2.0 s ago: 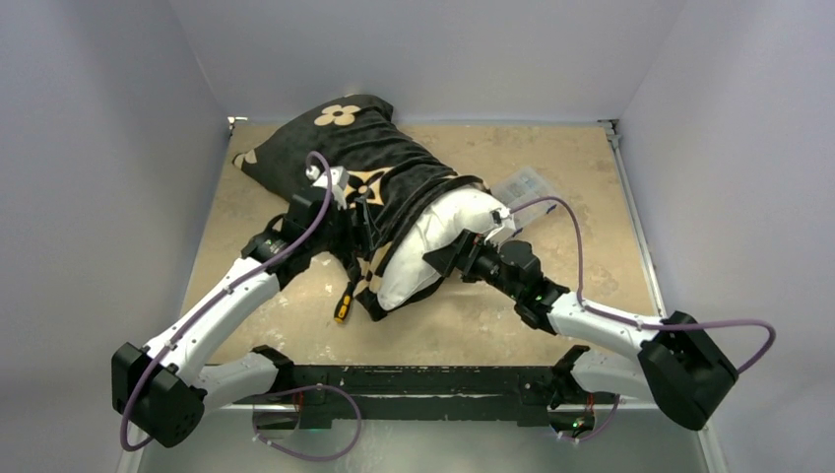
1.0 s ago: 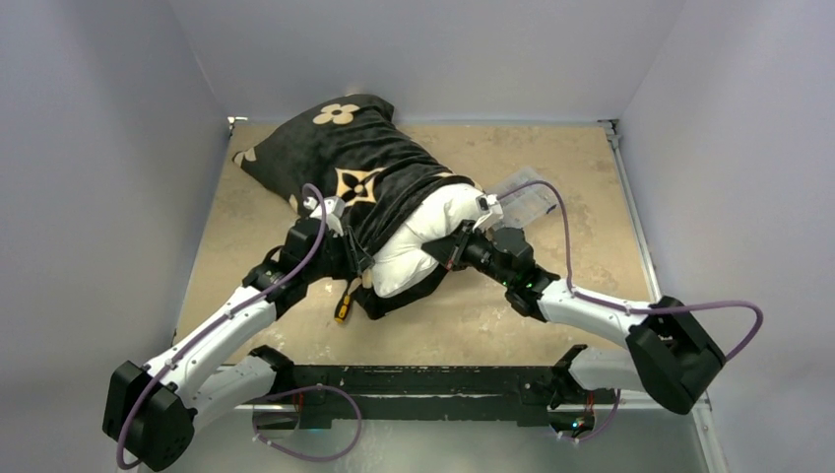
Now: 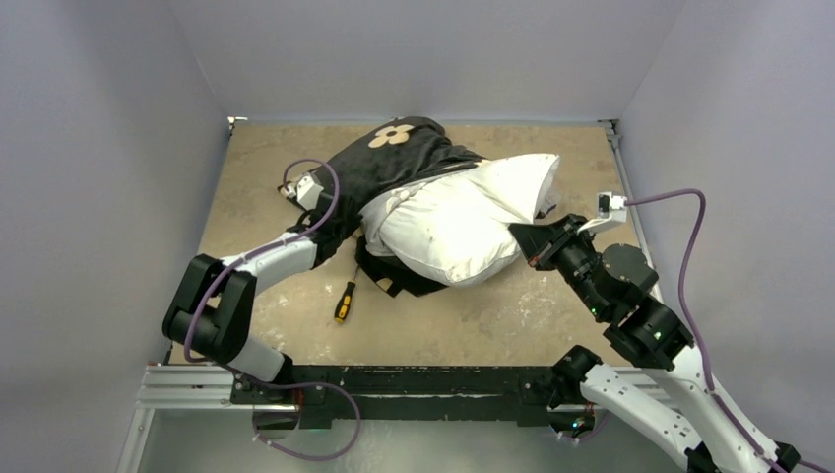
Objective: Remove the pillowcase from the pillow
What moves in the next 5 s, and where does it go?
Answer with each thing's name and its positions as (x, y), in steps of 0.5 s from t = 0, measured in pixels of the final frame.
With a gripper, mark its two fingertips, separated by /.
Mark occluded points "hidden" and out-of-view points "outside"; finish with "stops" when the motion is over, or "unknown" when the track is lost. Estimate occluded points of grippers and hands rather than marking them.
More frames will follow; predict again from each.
white pillow: (436, 206) (434, 203) (405, 206) (415, 237) (414, 238) (414, 239) (412, 240) (393, 244) (369, 252) stops
black floral pillowcase: (384, 189) (398, 180) (399, 174) (401, 166) (401, 166) (402, 166) (403, 169) (427, 189) (420, 198) stops
robot's left gripper: (352, 215)/(352, 215) (343, 195)/(354, 188) (328, 188)/(351, 178) (334, 232)/(358, 227) (369, 242)/(391, 240) (395, 234)/(424, 234) (408, 244)/(408, 244) (352, 227)/(352, 227) (319, 234)/(320, 233) (338, 232)/(339, 232) (339, 230)/(340, 230)
robot's right gripper: (517, 221)/(517, 221) (457, 220)/(457, 220) (391, 248)/(410, 226) (399, 195)/(429, 176) (424, 217)/(458, 214) (432, 212)/(433, 212) (433, 213)/(433, 213) (500, 167)/(500, 167) (581, 136)/(582, 136) (457, 198)/(477, 194) (411, 241)/(420, 239)

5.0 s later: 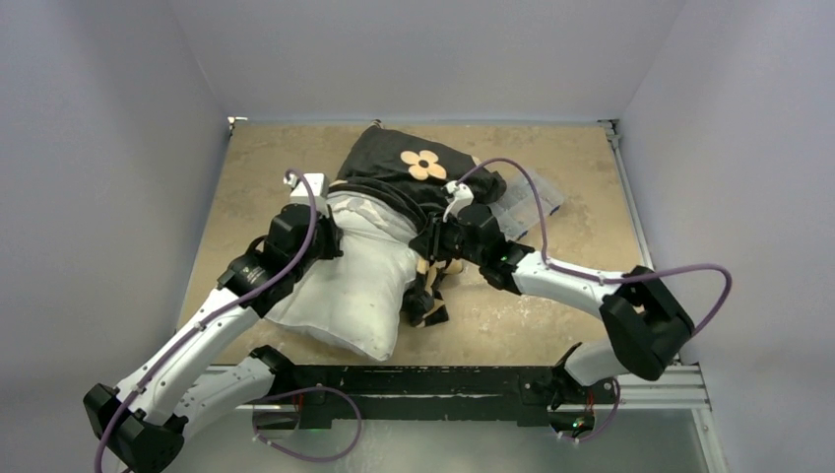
white pillow: (364, 252) (382, 249) (394, 254) (423, 250) (445, 260) (447, 262) (447, 262) (447, 259) (450, 263) stops
black floral pillowcase: (417, 199) (426, 191) (435, 191) (422, 176) (408, 179) (406, 179) (404, 179) (405, 179) (407, 179) (410, 179) (395, 180)
robot's left gripper: (339, 230)/(340, 230) (326, 228)/(327, 228) (344, 236)/(345, 236) (392, 248)/(392, 248) (438, 255)/(451, 261) (346, 206)/(380, 203) (321, 238)/(352, 224) (340, 212)/(367, 197) (367, 207)/(381, 196) (383, 197)/(384, 197) (343, 141)/(343, 141)
robot's right gripper: (412, 241)/(420, 239) (495, 175)/(496, 175) (500, 173)/(500, 173) (465, 131)/(472, 132) (470, 141)/(503, 144) (425, 199)/(459, 195) (395, 240)/(432, 235) (414, 236)/(415, 236) (416, 237)/(416, 237) (417, 236)/(418, 236) (442, 221)/(442, 221)

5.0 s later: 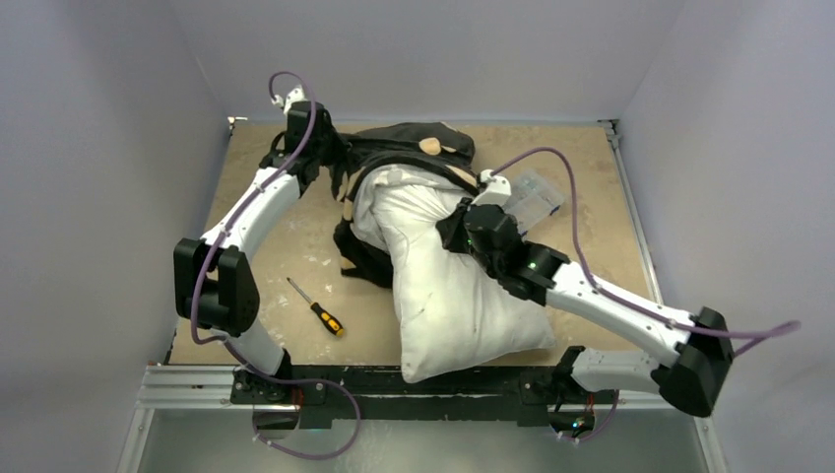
white pillow: (449, 265) (460, 282) (461, 282) (458, 284) (458, 284) (460, 283) (442, 277) (448, 279) (432, 283) (432, 290) (432, 290)
black floral pillowcase: (395, 179) (392, 202) (391, 205) (391, 205) (391, 205) (384, 199) (350, 186) (349, 186) (351, 205) stops
robot's left gripper: (345, 143)/(345, 143) (284, 142)/(284, 142) (297, 172)/(311, 156) (316, 176)/(328, 159) (332, 191)/(336, 177) (306, 137)/(306, 136) (241, 102)/(242, 102) (236, 100)/(236, 99) (246, 119)/(261, 107) (262, 165)/(283, 152) (248, 184)/(274, 169)
robot's right gripper: (440, 222)/(441, 222) (469, 222)/(470, 222) (453, 222)/(453, 222) (446, 224)/(446, 223) (447, 225)/(447, 225) (461, 225)/(462, 225) (474, 223)/(475, 223) (485, 220)/(486, 220) (415, 237)/(429, 233) (353, 213)/(390, 196) (335, 267)/(369, 247)

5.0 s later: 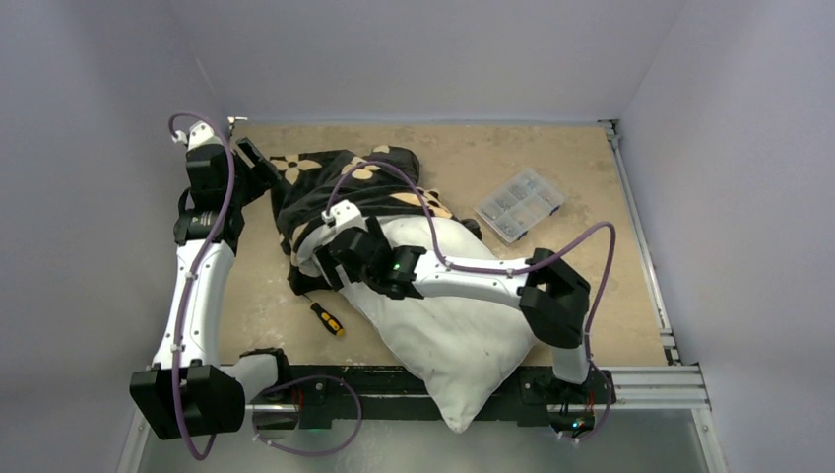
white pillow: (432, 290) (438, 290) (457, 294) (464, 297) (472, 299) (465, 286) (468, 270) (471, 261) (476, 259) (463, 256) (440, 253)
black floral pillowcase: (354, 204) (361, 204) (377, 204) (372, 206) (369, 216) (357, 254) (346, 215) (337, 192) (331, 191) (301, 191) (283, 213)
robot's left gripper: (247, 182)/(273, 167) (272, 191)/(296, 178) (327, 207)/(353, 204) (350, 215)/(378, 223) (356, 209)/(356, 209) (312, 181)/(312, 181) (275, 152)/(276, 152) (245, 154)/(246, 154) (245, 164)/(245, 164) (217, 137)/(220, 136) (228, 168)/(260, 153)
robot's right gripper: (334, 267)/(368, 246) (375, 251)/(376, 251) (388, 247)/(389, 247) (391, 246)/(392, 246) (401, 245)/(401, 245) (453, 221)/(454, 221) (469, 209)/(470, 209) (483, 201)/(483, 201) (481, 177)/(481, 177) (434, 167)/(434, 167) (379, 174)/(405, 173)

